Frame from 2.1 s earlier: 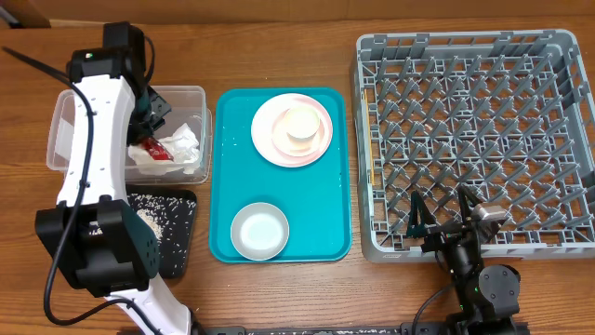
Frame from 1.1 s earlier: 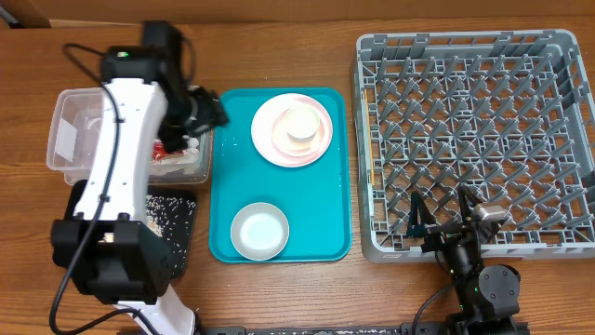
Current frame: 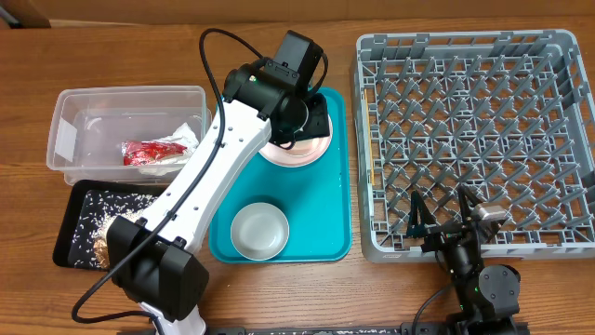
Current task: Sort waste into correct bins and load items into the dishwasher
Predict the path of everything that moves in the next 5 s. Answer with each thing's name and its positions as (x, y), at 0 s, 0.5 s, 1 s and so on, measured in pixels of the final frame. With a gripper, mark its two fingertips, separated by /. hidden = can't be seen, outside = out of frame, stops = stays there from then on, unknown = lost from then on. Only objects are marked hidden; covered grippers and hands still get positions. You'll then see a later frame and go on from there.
white cup: hidden (302, 124) (302, 124) (304, 122) (299, 106) (300, 99) (315, 104) (332, 111) (346, 115) (352, 117) (352, 117)
robot's left gripper: (301, 132)/(325, 127) (278, 117)/(294, 113) (274, 120)/(286, 116) (286, 126)/(290, 126) (281, 110)/(282, 110) (282, 100)/(282, 100) (312, 102)/(312, 102) (322, 106)/(322, 106) (340, 117)/(340, 117) stops
robot's right gripper: (414, 192)/(460, 187) (414, 192)/(460, 187) (414, 192)/(460, 187) (414, 192)/(460, 187) (414, 192)/(460, 187) (414, 192)/(459, 187) (413, 189)/(451, 178) (373, 132)/(405, 126) (351, 129)/(377, 127) (346, 131)/(368, 127) (344, 120)/(363, 110)

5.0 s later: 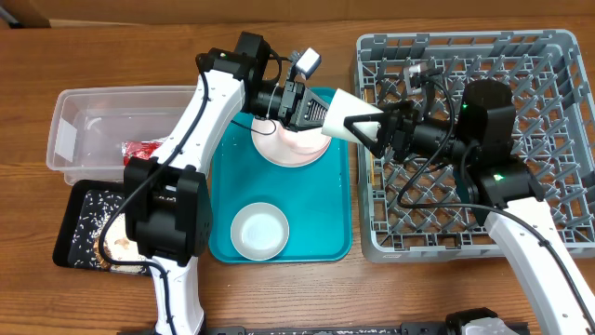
white cup: (352, 117) (351, 118) (348, 118) (358, 124) (391, 132) (405, 140) (412, 155) (409, 166) (401, 171) (394, 174) (393, 174)
robot's left gripper: (343, 117)/(343, 117) (343, 118)/(343, 118) (343, 117)/(344, 117) (337, 115)/(342, 112) (291, 121)/(317, 114) (278, 123)/(311, 117) (267, 122)/(302, 119) (266, 122)/(302, 119) (266, 122)/(302, 119) (266, 121)/(302, 118) (268, 109)/(304, 107)
robot's right gripper: (344, 120)/(363, 110) (344, 128)/(362, 116) (347, 128)/(360, 120) (356, 133)/(374, 129) (389, 141)/(413, 143) (403, 151)/(429, 154) (408, 170)/(436, 174) (403, 168)/(429, 171) (396, 173)/(429, 178) stops

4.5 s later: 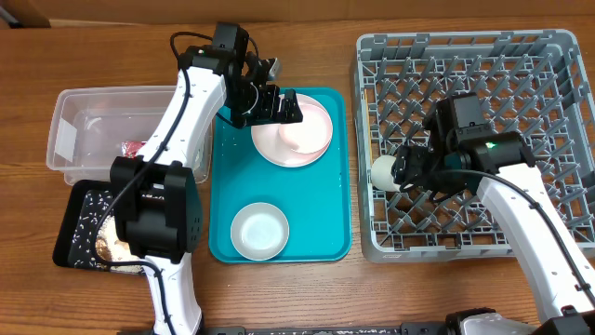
small pink bowl: (305, 128) (305, 128) (305, 128) (305, 128) (307, 129) (310, 128) (314, 124) (324, 133) (332, 133) (339, 137) (341, 141)
robot's left gripper: (266, 121)/(302, 118) (268, 109)/(304, 107) (273, 126)/(310, 127) (262, 132)/(301, 131) (273, 131)/(297, 129) (285, 132)/(285, 132) (289, 122)/(290, 122) (303, 133)/(303, 133) (309, 132)/(310, 132) (317, 136)/(317, 136) (316, 136)/(317, 136)
robot's right gripper: (394, 173)/(430, 178) (392, 173)/(429, 178) (390, 169)/(430, 175) (390, 169)/(430, 175) (390, 169)/(430, 175) (390, 156)/(428, 162) (359, 140)/(387, 138) (339, 149)/(357, 144) (326, 153)/(343, 148) (343, 124)/(366, 119) (354, 132)/(366, 129)

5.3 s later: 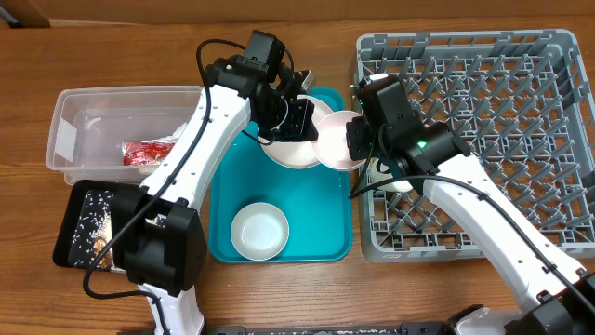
small pink bowl: (341, 140) (341, 138) (341, 139) (341, 139) (343, 135) (348, 130) (355, 126) (368, 122) (422, 117) (473, 110) (512, 59)
robot's left gripper: (316, 136)/(316, 136) (315, 135)/(315, 135) (315, 136)/(315, 136) (314, 135)/(315, 135) (316, 128)/(317, 128) (316, 129)/(317, 129) (310, 130)/(325, 128) (330, 107)/(355, 104) (323, 102)/(346, 98) (305, 99)/(336, 97) (278, 94)/(317, 94)
robot's right gripper: (358, 130)/(368, 128) (354, 101)/(371, 98) (368, 135)/(384, 130) (372, 133)/(379, 132) (374, 138)/(378, 138) (374, 138)/(378, 138) (381, 136)/(381, 136) (410, 125)/(410, 125) (461, 128)/(461, 128) (514, 122)/(515, 122) (550, 70)/(550, 70)

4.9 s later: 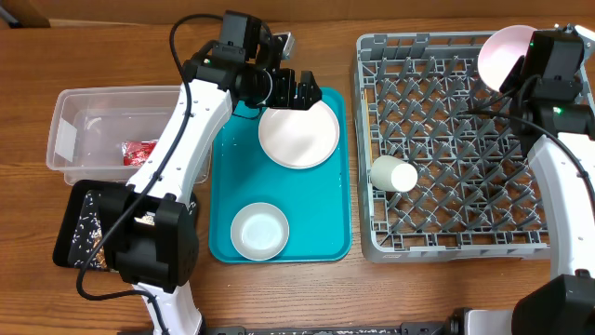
small pink bowl: (509, 59) (526, 58) (517, 63) (501, 66) (478, 60) (470, 56) stops
robot's left gripper: (282, 95)/(320, 94) (268, 92)/(309, 92) stops
robot's right gripper: (546, 74)/(546, 74) (560, 70)/(560, 70) (530, 78)/(530, 78) (520, 78)/(521, 78) (497, 87)/(502, 85) (485, 91)/(494, 89) (467, 63)/(499, 56) (442, 62)/(470, 55) (435, 75)/(455, 70) (444, 61)/(459, 58) (442, 69)/(460, 66)

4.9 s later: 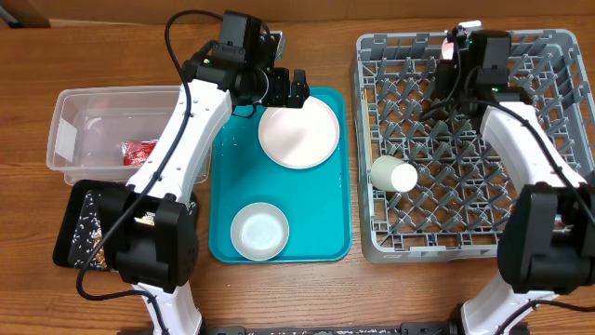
small pink bowl: (468, 54) (468, 52) (472, 56) (479, 60) (477, 63) (443, 63) (413, 66) (402, 77) (410, 85) (421, 107) (423, 115)
robot's right gripper: (443, 70)/(461, 67) (444, 59)/(462, 56) (442, 66)/(458, 63) (452, 68)/(452, 68) (457, 67)/(457, 67) (446, 42)/(446, 42) (410, 65)/(410, 65) (405, 72)/(405, 72) (416, 72)/(416, 73) (440, 68)/(442, 71) (472, 74)/(474, 79)

